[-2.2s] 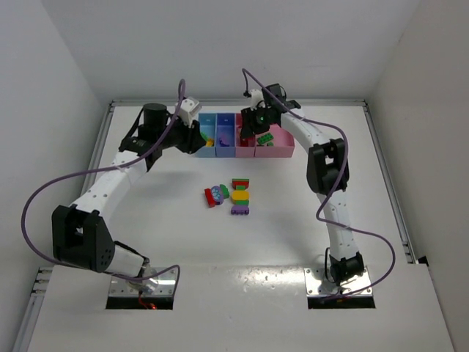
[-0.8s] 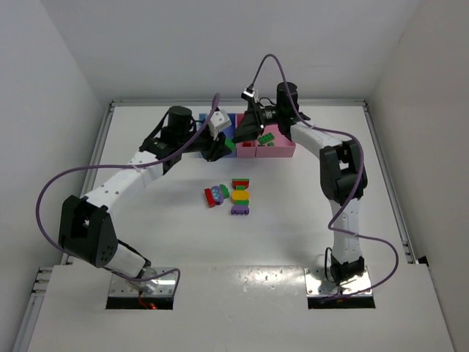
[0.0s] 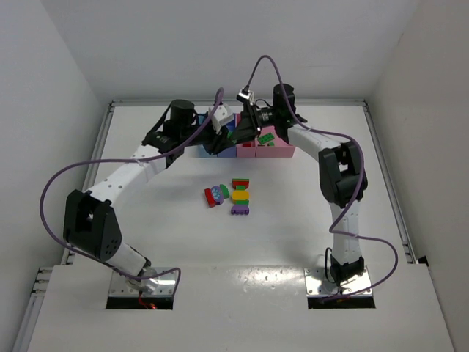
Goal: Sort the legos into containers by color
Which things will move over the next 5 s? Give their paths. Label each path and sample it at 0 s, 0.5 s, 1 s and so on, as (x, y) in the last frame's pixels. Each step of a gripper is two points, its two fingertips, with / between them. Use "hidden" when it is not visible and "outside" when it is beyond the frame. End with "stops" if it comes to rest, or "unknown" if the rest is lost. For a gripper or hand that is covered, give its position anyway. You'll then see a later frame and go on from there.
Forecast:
small green brick: (229, 136) (230, 136) (235, 135) (235, 136) (232, 136) (231, 134) (229, 131) (229, 128) (234, 125) (243, 122) (258, 120)
small green brick: (234, 139) (234, 137) (240, 134) (240, 133) (237, 134) (235, 132) (240, 128) (264, 116) (277, 116) (277, 133) (282, 136)
robot's left gripper: (229, 136)/(234, 143) (229, 133)/(236, 145) (222, 136)/(233, 150) (221, 136)/(224, 139) (228, 135)/(229, 136) (230, 137)/(230, 137) (231, 137)/(231, 138) (227, 149)/(229, 150) (232, 125)/(237, 128) (243, 122)/(250, 125) (251, 118)/(258, 121)
robot's right gripper: (229, 139)/(228, 144) (231, 139)/(230, 142) (235, 138)/(234, 140) (242, 136)/(241, 137) (238, 138)/(236, 139) (235, 135)/(233, 135) (235, 134)/(234, 135) (273, 110)/(272, 111) (281, 115)/(284, 117) (275, 134)/(281, 132) (273, 132)/(291, 126)

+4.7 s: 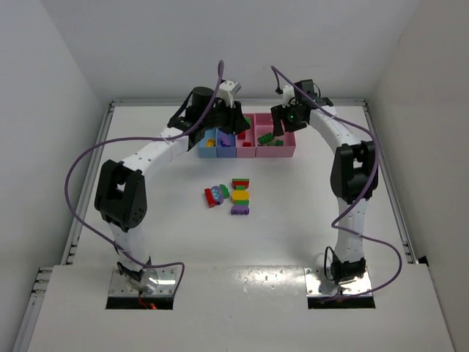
small green brick: (247, 121) (265, 118) (274, 136) (276, 140) hidden (276, 140) (276, 140) (276, 140) hidden hidden hidden
small green brick: (279, 142) (284, 132) (284, 131) (284, 131) (284, 131) (284, 131) (284, 131) (284, 131) (284, 131) hidden hidden
long red brick: (210, 197) (210, 197) (210, 197) (210, 197) (210, 197) (210, 197) (210, 198) (212, 190) (218, 162) (214, 157) (211, 158)
robot's left gripper: (243, 123)/(250, 126) (262, 117)/(268, 120) (265, 130)/(279, 136) (224, 105)/(240, 112) (159, 130)/(175, 131) (151, 138)/(168, 141) (152, 141)/(169, 143) (156, 147)/(173, 149) (192, 164)/(202, 170) (203, 151)/(210, 156) (213, 157)/(216, 158)
robot's right gripper: (274, 134)/(288, 130) (283, 123)/(303, 118) (307, 144)/(331, 137) (273, 174)/(286, 157) (235, 199)/(230, 179) (215, 204)/(209, 183) (220, 208)/(214, 187) (219, 203)/(215, 189) (225, 163)/(227, 146) (220, 166)/(223, 148) (216, 169)/(218, 152)

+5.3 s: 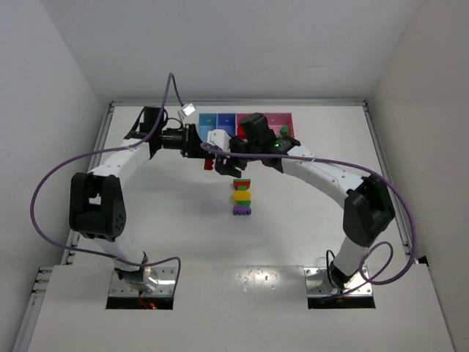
long red brick: (209, 159) (227, 140) (245, 134) (249, 135) stops
rounded purple printed brick: hidden hidden (279, 125) (274, 121) (266, 116) (256, 116) hidden (260, 117) (259, 117) hidden (251, 104)
curved green brick: hidden hidden (284, 131) (278, 128) (269, 123) (259, 122) (257, 121) (258, 124) (257, 123) (256, 122) (226, 120)
robot's left gripper: (213, 155)/(215, 155) (225, 129)/(229, 131) (240, 124)/(247, 126) (246, 128)/(258, 131) (251, 123)/(256, 125) (247, 124)/(256, 124) (245, 121)/(259, 121) (247, 118)/(257, 118) (251, 122)/(258, 121) (252, 123)/(258, 123) (238, 136)/(243, 136)
robot's right gripper: (221, 170)/(223, 153) (263, 159)/(272, 145) (274, 131)/(286, 128) (272, 118)/(281, 123) (261, 112)/(269, 121) (253, 109)/(262, 117) (248, 112)/(261, 120) (248, 113)/(261, 120) (245, 112)/(259, 118) (247, 111)/(262, 117) (263, 86)/(277, 92)

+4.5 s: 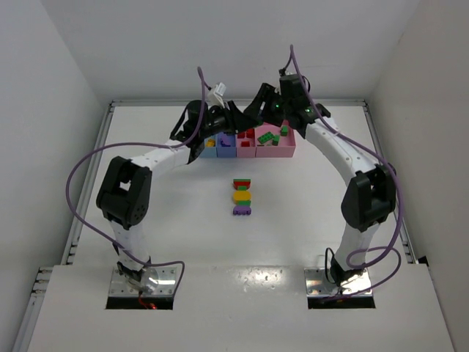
rounded purple printed brick: hidden (251, 104) (239, 115) (227, 131) (226, 140) stops
curved green brick: (256, 122) (226, 120) (191, 116) (176, 113) (210, 111) (264, 116) (280, 130) (281, 134) stops
robot's left gripper: (252, 123)/(258, 123) (238, 136)/(243, 136) (166, 110)/(173, 108) (168, 114)/(174, 112) (201, 112)/(207, 112) (265, 111)/(271, 112) (262, 120)/(279, 125) (198, 86)/(219, 87) (158, 119)/(183, 119) (151, 131)/(176, 131) (158, 143)/(182, 144)
robot's right gripper: (247, 111)/(262, 117) (263, 86)/(277, 92) (227, 121)/(241, 122) (221, 125)/(234, 126) (232, 112)/(254, 110) (306, 123)/(333, 119) (292, 157)/(314, 147) (245, 185)/(265, 178) (233, 193)/(256, 189) (234, 193)/(252, 191) (242, 193)/(250, 192)

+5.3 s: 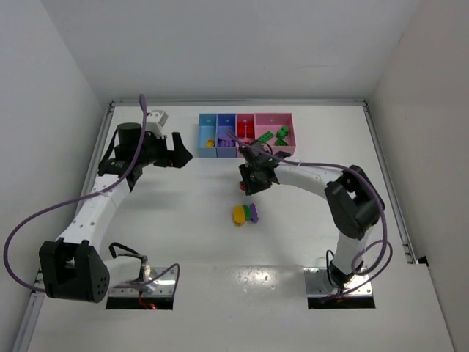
flat green plate: (247, 182) (243, 178) (227, 187) hidden (206, 166) (198, 162) (198, 151) (206, 149) (210, 150) stops
red watermelon brick: (247, 185) (246, 181) hidden hidden (211, 167) (202, 163) (202, 152) (210, 150) stops
robot's left gripper: (170, 152)/(191, 155) (210, 170)/(220, 175) (229, 171)/(236, 176) (235, 178)/(238, 180) (209, 160)/(213, 161) (201, 156)/(205, 157) (199, 145)/(204, 147) (212, 145)/(213, 144) (216, 144)/(216, 144) stops
robot's right gripper: (248, 193)/(255, 190) (250, 188)/(255, 182) (234, 195)/(238, 187) (237, 192)/(241, 183) (259, 194)/(263, 187) (278, 120)/(286, 118) (263, 137)/(282, 134) (235, 136)/(241, 133) (220, 152)/(221, 149) (215, 155)/(215, 153) (214, 154)/(214, 153)

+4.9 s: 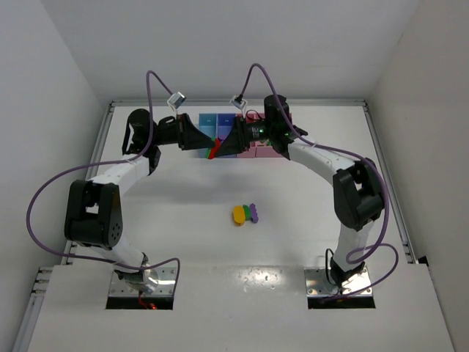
flat green plate: (210, 149) (210, 149) (210, 150) (207, 150) (209, 151) (206, 150) (196, 143) (184, 140) (197, 145) (245, 129) (267, 135)
red watermelon brick: (214, 149) (214, 149) (214, 150) (211, 151) (213, 152) (226, 150) (243, 140) (251, 133) (250, 138) stops
robot's left gripper: (217, 143)/(216, 143) (217, 143)/(216, 144) (217, 144)/(217, 144) (215, 145)/(216, 145) (214, 147)/(214, 147) (215, 149)/(215, 149) (197, 138)/(198, 138) (184, 138)/(189, 139) (190, 143)/(195, 144) (247, 122)/(252, 124) (272, 133)/(282, 135)
robot's right gripper: (214, 154)/(215, 153) (213, 154)/(214, 153) (212, 153)/(212, 153) (210, 154)/(210, 152) (213, 155)/(213, 154) (216, 157)/(217, 156) (247, 144)/(250, 143) (250, 134)/(255, 132) (243, 135)/(258, 128) (286, 117)/(308, 107) (305, 163)/(325, 154)

